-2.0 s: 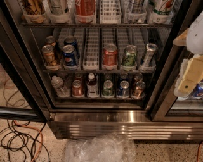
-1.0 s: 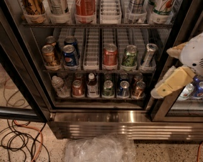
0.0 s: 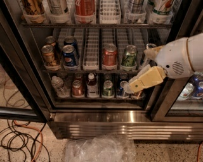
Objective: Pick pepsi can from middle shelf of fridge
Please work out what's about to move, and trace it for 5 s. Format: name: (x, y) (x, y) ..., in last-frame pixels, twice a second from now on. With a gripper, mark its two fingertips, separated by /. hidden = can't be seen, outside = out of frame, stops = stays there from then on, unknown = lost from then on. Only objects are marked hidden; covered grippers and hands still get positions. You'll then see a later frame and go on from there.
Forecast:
robot gripper: (125, 89)/(145, 52) (102, 91)/(127, 54) (89, 88)/(118, 53) (83, 85)/(115, 52) (79, 86)/(112, 56) (73, 86)/(107, 59) (65, 85)/(98, 58) (59, 82)/(92, 57) (60, 83)/(93, 59) (57, 80)/(89, 56) (54, 76)/(85, 53)

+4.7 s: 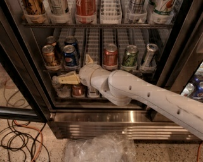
blue Pepsi can: (71, 57) (71, 57) (71, 57) (71, 57) (71, 57) (70, 57) (70, 57) (70, 55) (70, 47) (69, 44) (71, 44)
robot gripper: (56, 79)/(87, 54) (53, 75)/(84, 52) (53, 72)/(82, 52) (54, 70)/(80, 52) (54, 69)/(78, 53) (61, 62)/(77, 53) (62, 61)/(77, 53) (61, 59)/(77, 51) (62, 51)/(79, 44) (61, 48)/(78, 40) (63, 47)/(78, 39)

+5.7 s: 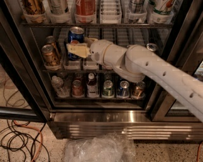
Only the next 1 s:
blue Pepsi can: (75, 44) (91, 45) (100, 50)
robot gripper: (67, 47)/(79, 40) (82, 49)/(93, 42) (92, 53)/(102, 46)

